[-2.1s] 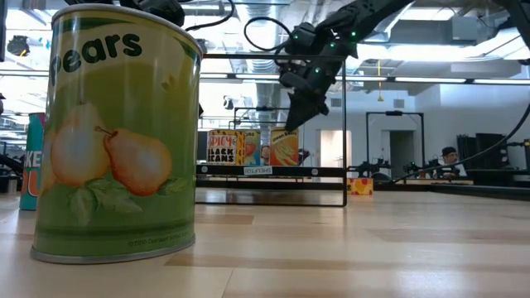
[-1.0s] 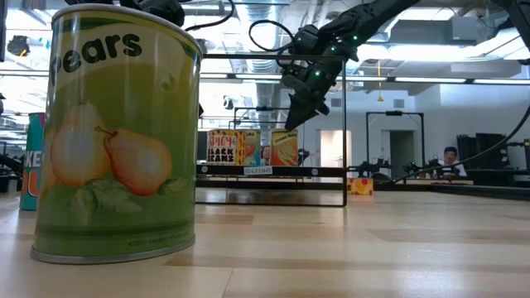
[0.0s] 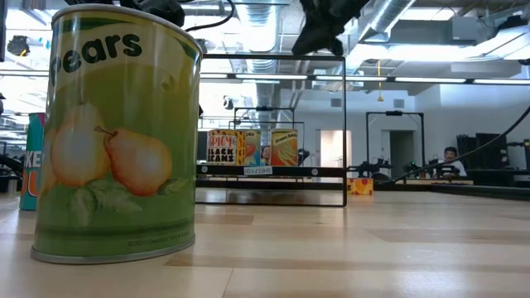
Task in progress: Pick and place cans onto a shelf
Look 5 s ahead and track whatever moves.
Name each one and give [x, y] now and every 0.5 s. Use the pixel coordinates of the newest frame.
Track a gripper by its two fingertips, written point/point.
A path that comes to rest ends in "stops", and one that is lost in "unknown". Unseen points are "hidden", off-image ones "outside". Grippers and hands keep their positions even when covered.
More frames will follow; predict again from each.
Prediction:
robot's left gripper: [199, 115]/[201, 113] [199, 116]/[201, 113] [191, 118]/[192, 115] [174, 84]/[175, 79] [150, 53]/[150, 43] [114, 70]/[114, 64] [119, 94]/[118, 86] [183, 7]/outside outside [154, 50]/[164, 31] [141, 77]/[150, 60]
robot's right gripper: [292, 49]/[294, 54] [298, 45]/[300, 50] [357, 73]/[358, 76] [389, 78]/[392, 81] [401, 124]/[404, 128] [400, 128]/[402, 131] [402, 129]/[403, 132] [417, 139]/[418, 141] [420, 136]/[420, 139] [426, 136]/[425, 138] [425, 136]/[424, 138]

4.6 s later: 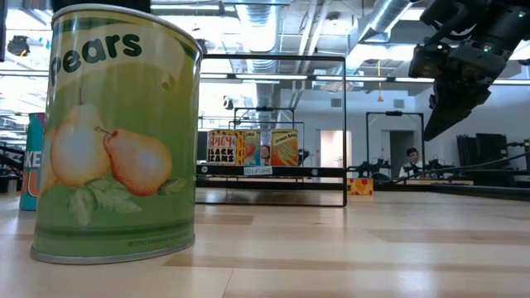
green pears can: [119, 136] [117, 135] [115, 135] [118, 119] [128, 79] [137, 39] [161, 41] [196, 70] [230, 99] [240, 115] [244, 129]
robot's left gripper: [148, 66]/[157, 48] [136, 79]/[145, 61] [115, 92]/[120, 73] [115, 88]/[117, 81] [139, 49]/[139, 49] outside outside [181, 22]/[181, 22] [226, 71]/[226, 71] [248, 111]/[248, 111] [244, 116]/[244, 116]

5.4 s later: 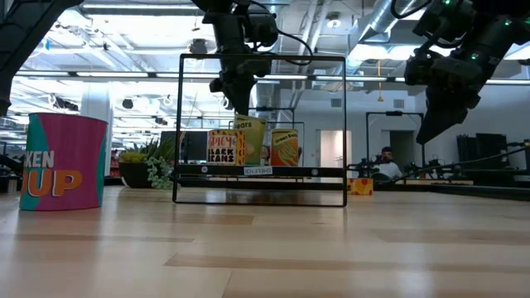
robot's left gripper: [244, 116]/[244, 116] [242, 117]/[244, 116] [239, 94]/[241, 92] [247, 108]/[248, 107] [243, 124]/[244, 124] [240, 126]/[241, 125] [234, 78]/[235, 75] [192, 87]/[192, 85] [175, 108]/[176, 107] [172, 126]/[172, 126] [168, 137]/[169, 137]
robot's right gripper: [418, 140]/[419, 142] [419, 139]/[420, 142] [419, 139]/[420, 142] [423, 142]/[423, 144] [426, 144]/[426, 146] [426, 144]/[426, 146] [408, 136]/[409, 138] [359, 112]/[363, 114] [340, 127]/[343, 128] [346, 149]/[349, 149] [353, 159]/[356, 159]

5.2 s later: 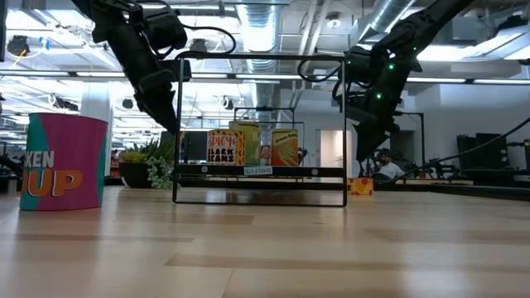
small orange can: [359, 186] [359, 186] [357, 180] [369, 179] [378, 179] [409, 180] [426, 180] [435, 180] stops
robot's right gripper: [357, 161]/[360, 161] [359, 175]/[360, 174] [353, 175]/[354, 175] [361, 162]/[364, 161] [365, 167]/[368, 166] [379, 162]/[383, 162] [411, 150]/[415, 149] [417, 162]/[420, 161] [420, 165]/[421, 165] stops

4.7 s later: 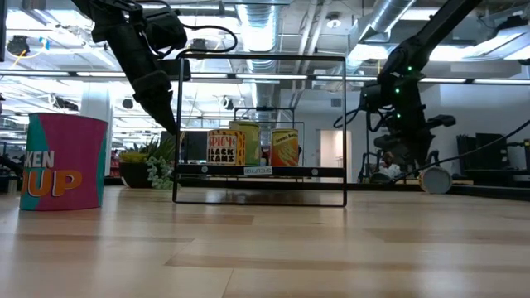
small orange can: [436, 180] [436, 180] [436, 180] [436, 180] [436, 180] [436, 180] [436, 180] [436, 180] [436, 180] [436, 180] [422, 180]
robot's left gripper: [176, 134]/[176, 133] [175, 134]/[176, 134] [176, 134]/[176, 134] [181, 131]/[181, 131] [187, 127]/[188, 127] stops
robot's right gripper: [422, 164]/[422, 164] [427, 163]/[427, 163] [410, 145]/[412, 144] [481, 151]/[482, 151] [463, 163]/[467, 161] [455, 168]/[472, 161] [432, 171]/[459, 166] [429, 164]/[455, 159] [426, 163]/[449, 163] [432, 164]/[448, 164] [414, 177]/[425, 177]

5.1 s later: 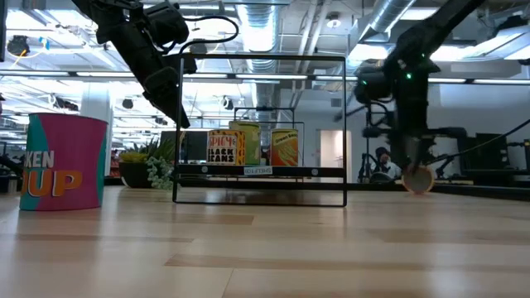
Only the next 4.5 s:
small orange can: [418, 180] [426, 180] [440, 185] [462, 182] [510, 183] hidden hidden hidden hidden hidden
robot's left gripper: [187, 127]/[188, 127] [187, 127]/[188, 127] [188, 124]/[188, 123] [187, 106]/[188, 105] [189, 78]/[191, 75] [186, 48]/[188, 40] [190, 27]/[191, 16] [176, 14]/[174, 1] stops
robot's right gripper: [404, 175]/[414, 175] [418, 144]/[429, 142] [425, 178]/[436, 176] [414, 158]/[423, 155] [471, 138]/[468, 136] outside outside outside outside outside

